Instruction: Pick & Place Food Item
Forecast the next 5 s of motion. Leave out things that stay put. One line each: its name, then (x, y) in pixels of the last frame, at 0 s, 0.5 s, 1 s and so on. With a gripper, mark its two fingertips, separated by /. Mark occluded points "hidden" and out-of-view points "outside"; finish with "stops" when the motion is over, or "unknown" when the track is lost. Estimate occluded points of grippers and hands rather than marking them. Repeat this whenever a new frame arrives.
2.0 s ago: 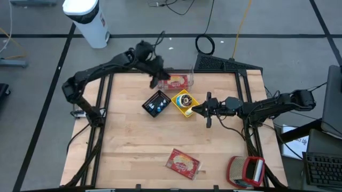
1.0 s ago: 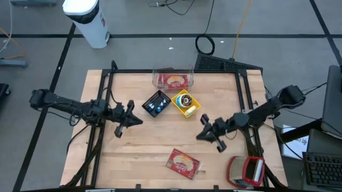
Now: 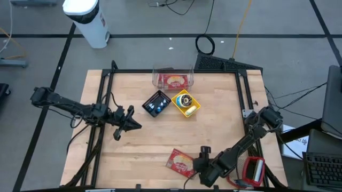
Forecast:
red popcorn packet: (183, 164) (182, 164) (182, 160) (181, 156) (175, 134) (169, 117) (167, 116) (166, 117) (165, 119) (165, 120) (162, 116)
robot's left gripper: (142, 127)/(141, 128) (142, 127)/(142, 128) (142, 126)/(142, 126) (142, 126)/(142, 126) (143, 124)/(142, 125) (150, 113)/(149, 121) (162, 112)/(161, 121) (158, 104)/(159, 114) (157, 107)/(158, 116) (159, 111)/(160, 118) (160, 113)/(160, 114)
robot's right gripper: (197, 170)/(197, 161) (194, 167)/(196, 159) (198, 163)/(199, 161) (194, 155)/(194, 155) (189, 132)/(189, 132) (183, 116)/(183, 116) (180, 115)/(180, 115) (179, 117)/(179, 117) stops

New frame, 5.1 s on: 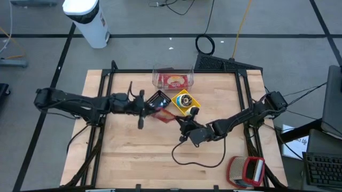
red popcorn packet: (162, 115) (165, 76) (172, 71) (176, 72) (177, 74) (177, 76) (178, 77) (178, 78) (175, 81) stops
robot's left gripper: (160, 110)/(160, 110) (157, 73)/(157, 73) (166, 64)/(166, 64) (171, 70)/(171, 70) (170, 69)/(171, 69) (171, 71)/(172, 71) (171, 72)/(172, 73) (169, 71)/(173, 73) (158, 64)/(164, 69) (131, 81)/(135, 90) (135, 103)/(134, 114)
robot's right gripper: (177, 118)/(178, 117) (183, 115)/(186, 110) (192, 112)/(195, 107) stops

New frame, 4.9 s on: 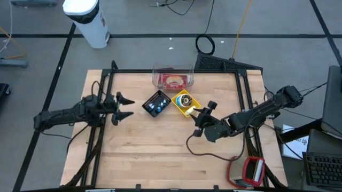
robot's right gripper: (191, 113)/(193, 109) (195, 114)/(196, 110) (206, 109)/(207, 104) (216, 108)/(217, 103) (218, 116)/(217, 111) (215, 119)/(214, 114) stops

